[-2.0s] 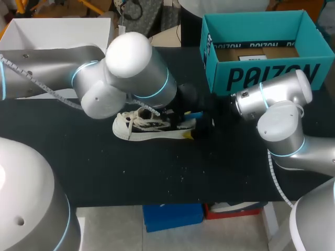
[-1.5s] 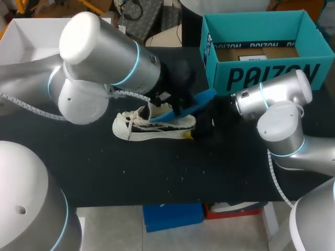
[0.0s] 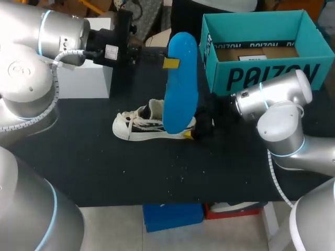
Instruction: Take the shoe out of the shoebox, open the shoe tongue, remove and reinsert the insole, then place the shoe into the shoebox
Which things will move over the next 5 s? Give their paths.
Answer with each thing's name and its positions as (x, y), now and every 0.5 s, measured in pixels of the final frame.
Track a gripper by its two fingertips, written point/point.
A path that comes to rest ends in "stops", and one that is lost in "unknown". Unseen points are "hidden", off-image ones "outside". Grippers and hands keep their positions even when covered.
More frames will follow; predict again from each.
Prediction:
blue and white insole: (181, 85) (188, 65) (195, 50) (196, 48) stops
robot's left gripper: (179, 64)/(179, 64) (181, 37)/(181, 38) (185, 18)/(184, 18) stops
robot's right gripper: (182, 135)/(183, 120) (182, 136)/(183, 120) (182, 136)/(183, 120) (183, 137)/(183, 119) (189, 134)/(189, 116) (186, 128)/(185, 110) (185, 131)/(184, 112) (184, 132)/(182, 113) (182, 132)/(181, 114) (181, 129)/(181, 110) (184, 129)/(183, 110)

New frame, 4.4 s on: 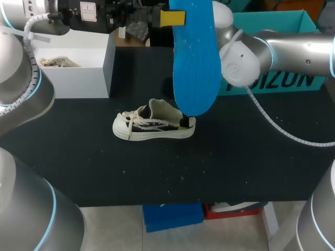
black and white canvas shoe: (154, 123) (154, 123) (154, 123) (154, 123) (154, 123) (154, 123) (154, 123) (154, 123) (155, 123) (155, 122) (158, 115)
robot's right gripper: (180, 129)/(180, 111) (183, 130)/(183, 110) (184, 131)/(184, 112) (186, 135)/(186, 116) (188, 135)/(189, 115) (187, 126)/(187, 106) (176, 119)/(174, 99) (168, 116)/(166, 96) (165, 116)/(164, 102) (165, 110)/(165, 110) (167, 106)/(167, 106)

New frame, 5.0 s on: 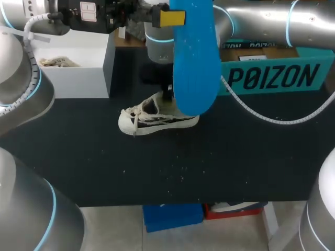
black and white canvas shoe: (158, 115) (176, 89) (175, 88) (170, 99) (170, 106) (172, 111) stops
robot's right gripper: (167, 106)/(167, 106) (182, 82)/(183, 82) (181, 82)/(181, 82) (175, 95)/(175, 95) (175, 106)/(176, 106) (174, 110)/(185, 110) (165, 94)/(187, 97) (168, 91)/(189, 96) (170, 80)/(187, 92) (175, 80)/(186, 95) (182, 79)/(186, 96)

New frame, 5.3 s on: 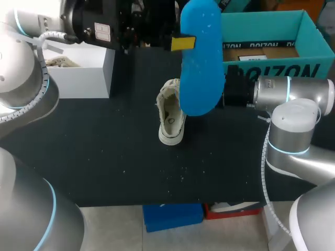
blue and white insole: (202, 58) (200, 81) (199, 99) (192, 115) (176, 130) (174, 134) (173, 135) (170, 124) (169, 108) stops
robot's left gripper: (193, 37)/(193, 39) (198, 83)/(197, 85) (196, 88)/(195, 90) (188, 115)/(187, 117) (174, 140)/(173, 141) (168, 144)/(167, 145) (170, 155)/(169, 156) (163, 141)/(162, 142) (163, 124)/(163, 125) stops
robot's right gripper: (183, 80)/(186, 96) (183, 80)/(186, 96) (183, 80)/(186, 96) (184, 80)/(186, 96) (184, 80)/(186, 96) (183, 80)/(186, 96) (183, 80)/(186, 96) (183, 80)/(186, 96) (183, 80)/(186, 96) (174, 83)/(176, 97) (167, 90)/(169, 103)

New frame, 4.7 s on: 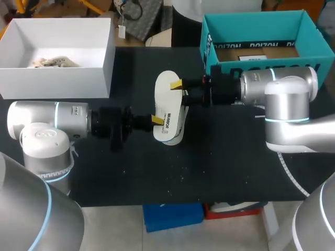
robot's left gripper: (163, 123)/(162, 124) (163, 123)/(162, 124) (163, 123)/(162, 124) (162, 123)/(162, 124) (152, 116)/(144, 127) (155, 107)/(136, 119) (160, 109)/(137, 120) (175, 103)/(147, 108) (173, 109)/(143, 112) (180, 112)/(150, 112) (182, 101)/(152, 102)
robot's right gripper: (170, 88)/(172, 99) (167, 93)/(168, 102) (166, 99)/(167, 104) (166, 102)/(166, 103) stops

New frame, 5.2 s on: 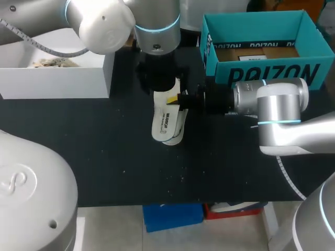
robot's left gripper: (181, 94)/(153, 95) (179, 76)/(151, 77) (182, 67)/(155, 68) (182, 79)/(154, 80) (179, 102)/(149, 103) (171, 104)/(143, 112) (161, 104)/(136, 115) (160, 105)/(139, 119) (155, 105)/(139, 119) (153, 103)/(141, 118) (153, 106)/(149, 121)

